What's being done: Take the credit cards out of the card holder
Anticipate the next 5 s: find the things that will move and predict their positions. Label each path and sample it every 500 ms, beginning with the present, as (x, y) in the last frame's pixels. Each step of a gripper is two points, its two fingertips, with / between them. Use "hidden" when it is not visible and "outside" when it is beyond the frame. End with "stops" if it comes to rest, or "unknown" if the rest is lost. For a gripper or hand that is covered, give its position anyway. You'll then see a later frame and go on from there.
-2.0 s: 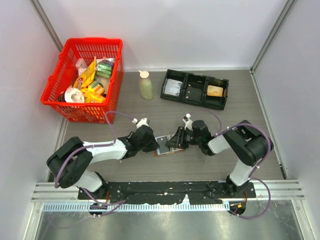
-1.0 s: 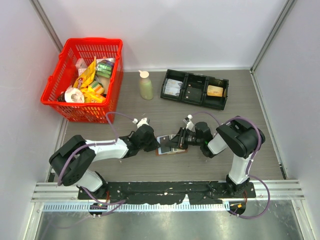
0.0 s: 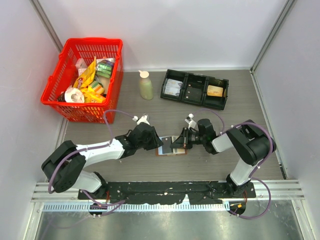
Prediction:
black credit card: (167, 145) (168, 145) (169, 145) (171, 144) (175, 142) (181, 136) (185, 127) (182, 127) (175, 133) (172, 139) (173, 144)
robot's left gripper: (159, 144)/(163, 143) (163, 145)/(163, 145) (163, 146)/(163, 146) (164, 145)/(164, 145) (164, 145)/(164, 145) (155, 137)/(168, 136) (150, 119)/(166, 124) (154, 118)/(166, 131) (157, 123)/(166, 139) (164, 131)/(168, 144) (168, 141)/(168, 144)
robot's right gripper: (171, 146)/(171, 146) (171, 146)/(171, 146) (171, 145)/(171, 146) (173, 145)/(173, 145) (179, 143)/(180, 143) (185, 139)/(185, 139) (190, 127)/(190, 127) (187, 128)/(187, 128) (179, 133)/(179, 133) (177, 139)/(177, 138) (177, 141)/(177, 141)

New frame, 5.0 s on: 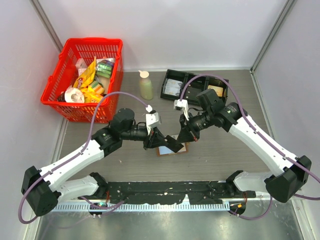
black credit card: (174, 144) (173, 132) (171, 118) (174, 113) (174, 113) (180, 108) (190, 98) (197, 90) (195, 92) stops
robot's left gripper: (168, 142)/(168, 144) (168, 139)/(168, 139) (166, 120)/(166, 120) (170, 116)/(170, 116) (171, 116)/(171, 116) (160, 113)/(169, 120) (129, 111)/(146, 114) (123, 116)/(140, 118) (122, 121)/(140, 123) (123, 123)/(141, 126) (137, 129)/(153, 131)
robot's right gripper: (177, 142)/(177, 141) (176, 135)/(180, 126) (183, 122)/(194, 115) (178, 121)/(184, 114) (179, 116)/(180, 115) (183, 111)/(184, 111) (199, 96)/(199, 96) (196, 89)/(196, 89) (191, 91)/(192, 91) (192, 87)/(205, 90) (175, 116)/(188, 113)

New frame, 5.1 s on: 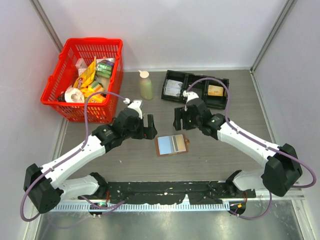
gold credit card: (178, 143) (180, 143) (182, 143) (182, 143) (182, 143) (182, 143) (181, 143) (177, 144) (173, 144) (168, 144) (168, 144)
robot's left gripper: (140, 131)/(157, 132) (149, 139)/(165, 138) (153, 143)/(168, 142) (161, 143)/(173, 143) (165, 146)/(171, 146) (166, 147)/(170, 147) (166, 147)/(170, 147) (166, 147)/(170, 147) (165, 147)/(169, 147) (158, 143)/(163, 142) (163, 143)/(165, 143)
robot's right gripper: (175, 124)/(187, 122) (174, 137)/(183, 136) (177, 141)/(185, 140) (179, 140)/(187, 139) (181, 140)/(188, 139) (181, 142)/(187, 141) (180, 142)/(185, 142) (178, 141)/(182, 141) (169, 140)/(171, 140) (166, 142)/(170, 142) (173, 142)/(176, 143)

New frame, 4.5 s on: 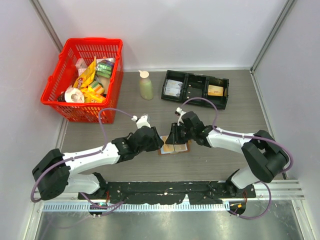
robot's left gripper: (158, 143)/(163, 142) (163, 143)/(165, 143) (164, 146)/(164, 146) (165, 146)/(165, 146) (165, 146)/(165, 146) (165, 146)/(165, 146) (165, 146)/(165, 146) (165, 146)/(165, 146) (165, 146)/(165, 146) (165, 148)/(166, 147) (168, 146)/(168, 146)
robot's right gripper: (167, 142)/(170, 142) (173, 142)/(175, 143) (174, 145)/(176, 145) (173, 146)/(175, 146) (176, 146)/(176, 146) (179, 145)/(180, 145) (174, 146)/(176, 146) (172, 145)/(173, 145) (177, 145)/(177, 145) stops

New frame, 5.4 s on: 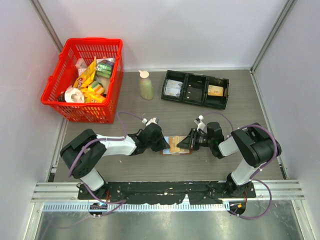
gold credit card: (174, 145) (177, 144) (181, 142) (186, 138) (190, 128) (184, 132) (181, 141) (179, 140) (177, 136) (174, 130) (168, 118)
robot's left gripper: (169, 146)/(169, 146) (169, 146)/(169, 146) (169, 146)/(169, 146) (164, 145)/(169, 144) (156, 124)/(171, 130) (166, 123)/(174, 139) (176, 128)/(176, 145) (179, 134)/(178, 144) (178, 138)/(178, 138) (172, 124)/(172, 124) (163, 113)/(163, 113)
robot's right gripper: (177, 145)/(178, 146) (177, 144)/(178, 144) (181, 144)/(181, 144) (190, 140)/(190, 140) (195, 128)/(195, 128) (189, 133)/(189, 133) (185, 141)/(185, 141) (185, 142)/(185, 142) (184, 142)/(184, 142) (181, 135)/(189, 124) (179, 125)/(189, 120)

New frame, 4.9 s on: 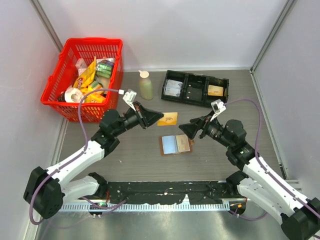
gold credit card: (167, 119) (168, 112) (169, 111) (191, 101) (214, 92) (215, 89) hidden hidden (215, 91) stops
robot's left gripper: (163, 114)/(163, 114) (161, 108)/(161, 108) (162, 106)/(162, 106) (137, 103)/(148, 103) (113, 103)/(131, 105) (108, 109)/(126, 109) (108, 109)/(126, 110) (121, 114)/(137, 114) (147, 126)/(161, 127) (161, 137)/(173, 138) (166, 144)/(173, 145)
robot's right gripper: (180, 125)/(190, 120) (174, 116)/(178, 112) (175, 112)/(175, 112) (193, 98)/(193, 98) (220, 90)/(220, 90) (215, 90)/(215, 90) (215, 89)/(223, 94) (208, 89)/(219, 92) (181, 122)/(190, 122) (181, 139)/(188, 139) (182, 142)/(189, 142)

